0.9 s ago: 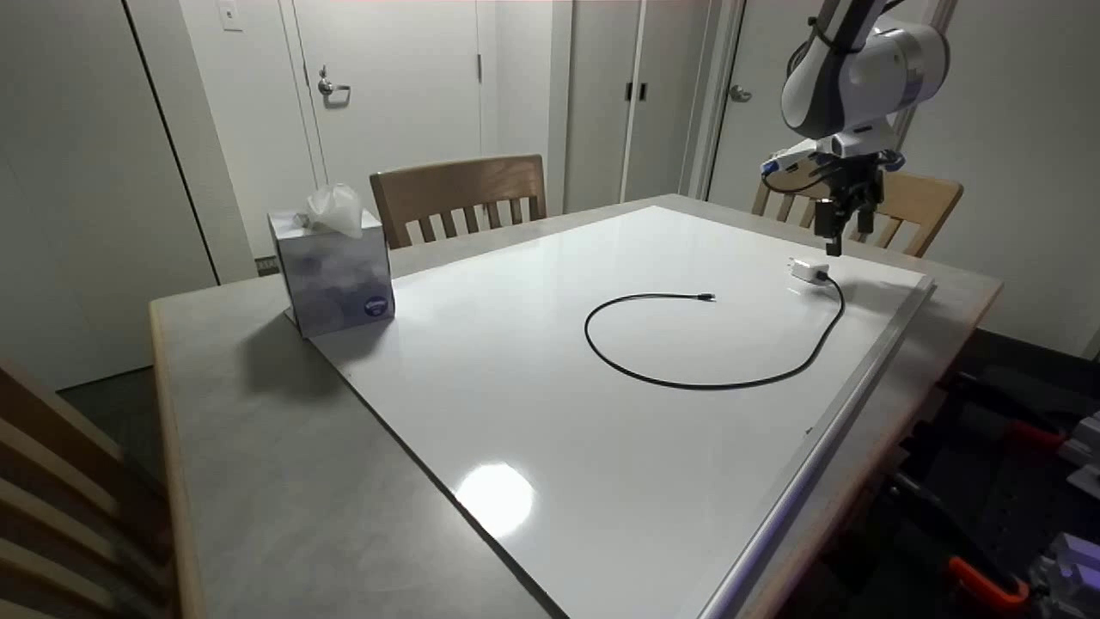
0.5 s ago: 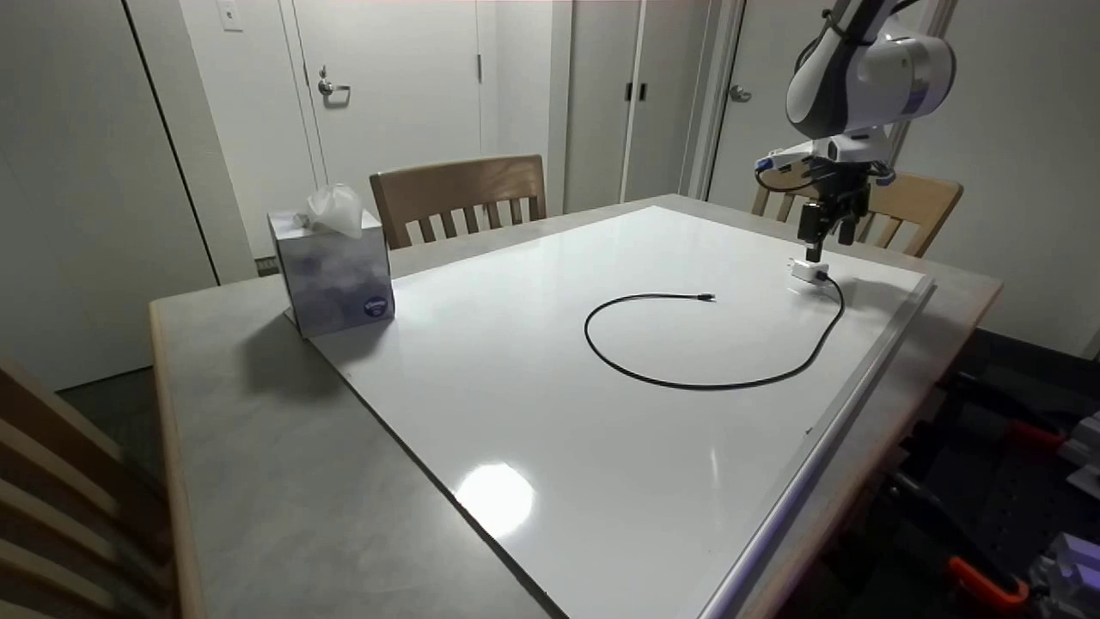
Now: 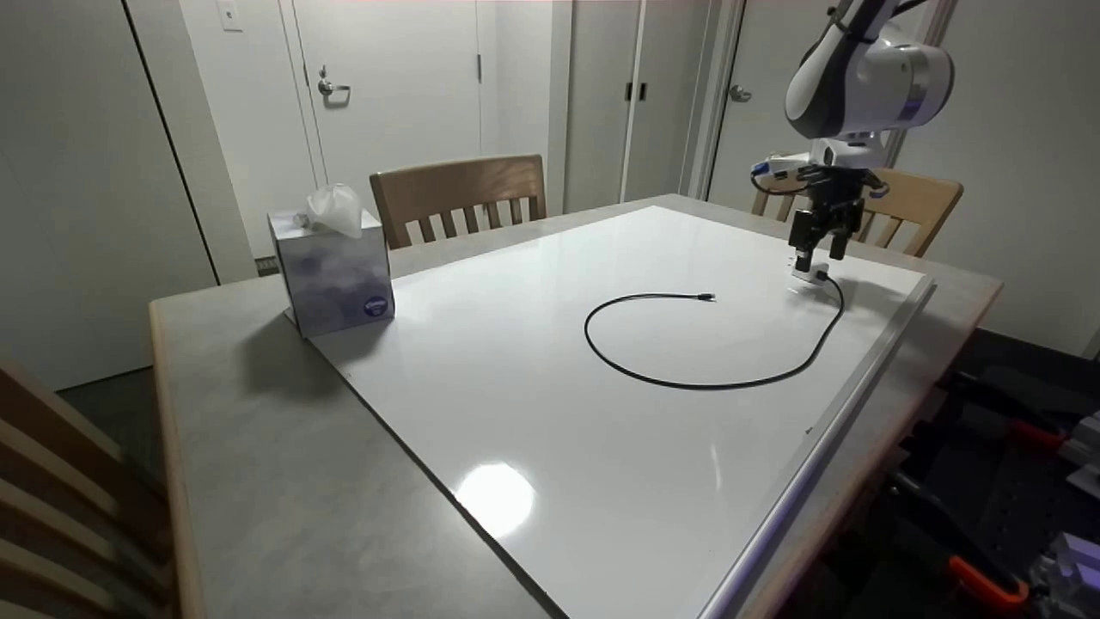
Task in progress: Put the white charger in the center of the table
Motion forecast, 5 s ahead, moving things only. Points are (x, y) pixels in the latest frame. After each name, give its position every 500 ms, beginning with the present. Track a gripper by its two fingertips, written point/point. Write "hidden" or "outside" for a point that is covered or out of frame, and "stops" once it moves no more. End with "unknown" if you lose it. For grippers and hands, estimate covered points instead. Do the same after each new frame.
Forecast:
white charger: (808, 270) (808, 270) (807, 270) (786, 263) (752, 253) (720, 243) (709, 245) (651, 227) (613, 229) (576, 232) (543, 236)
black charging cable: (715, 337) (715, 337) (715, 337) (711, 333) (705, 326) (699, 320) (696, 319) (683, 311) (673, 310) (663, 309) (655, 308)
gripper: (806, 271)/(836, 258) (814, 276)/(844, 267) (821, 280)/(835, 276) (822, 274)/(824, 273) (787, 256)/(788, 255) (742, 244)/(742, 243) (737, 247)/(737, 245) (668, 227)/(667, 226) (606, 224)/(604, 223) (595, 226)/(593, 225) (558, 241)/(556, 239)

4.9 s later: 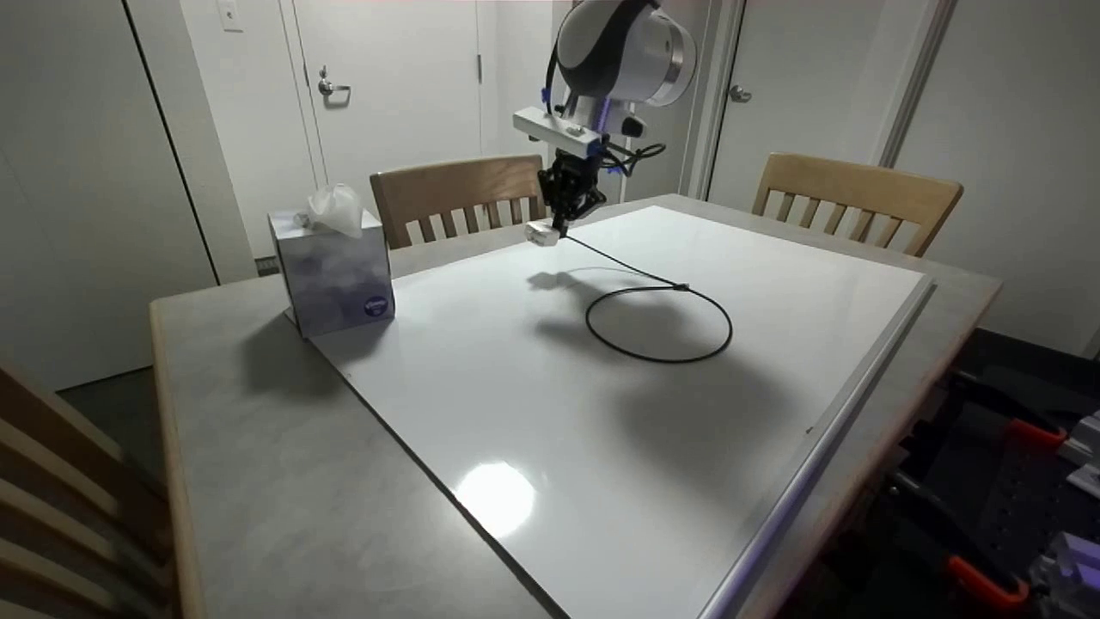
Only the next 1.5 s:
white charger: (543, 234) (540, 249) (543, 267) (543, 267)
gripper: (560, 237)/(558, 235) (559, 246)/(556, 245) (581, 229)/(558, 221) (604, 183)/(564, 166)

